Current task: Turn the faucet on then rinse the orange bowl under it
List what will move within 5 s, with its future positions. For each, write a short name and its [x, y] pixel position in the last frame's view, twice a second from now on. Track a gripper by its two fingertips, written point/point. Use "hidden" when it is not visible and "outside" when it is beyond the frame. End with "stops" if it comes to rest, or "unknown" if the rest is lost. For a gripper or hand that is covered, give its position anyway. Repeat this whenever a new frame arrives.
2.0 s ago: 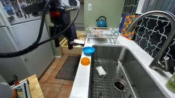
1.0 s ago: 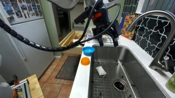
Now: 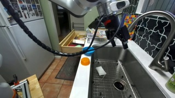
gripper: [126, 48]/[115, 47] [142, 53]/[131, 50] [146, 52]/[134, 49] [159, 59]/[145, 56] [173, 61]/[157, 57] outside/[164, 57] outside/[165, 60] outside/[165, 60] outside/[168, 61] outside/[165, 62] [152, 59]/[143, 58]

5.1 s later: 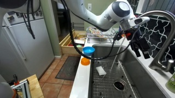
gripper: [148, 58]/[140, 57] [136, 56]/[130, 55] [128, 57]/[123, 55] [106, 56]/[103, 52] [98, 55]/[96, 51] [91, 54]/[87, 50] [86, 59]/[79, 53] [86, 61]/[78, 56] [88, 61]/[80, 56] [88, 61]/[80, 57] [88, 62]/[81, 58]

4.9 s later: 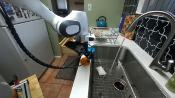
orange bowl: [85, 61] [88, 60] [90, 60] [93, 58] [96, 57] [105, 55] [110, 51] [113, 51] [116, 51] [117, 51] [117, 52]
gripper: [88, 62]/[80, 58] [88, 63]/[81, 59] [88, 63]/[82, 60] [96, 59]/[89, 57] [99, 58]/[93, 55] [106, 56]/[102, 53] [111, 52]/[107, 49] [115, 51]/[113, 47] [117, 52]/[115, 48] stops

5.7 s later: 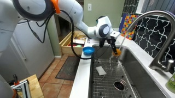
orange bowl: [116, 53] [114, 52] [110, 51] [104, 53] [103, 55] [101, 57] [91, 60] [82, 63] [84, 64] stops
gripper: [116, 54]/[115, 50] [115, 53]/[113, 49] [110, 53]/[108, 49] [105, 54]/[102, 50] [103, 54]/[99, 50] [104, 58]/[99, 53] [92, 60]/[87, 55] [85, 65]/[78, 60] [88, 66]/[81, 62] [90, 64]/[80, 60] [91, 55]/[82, 49]

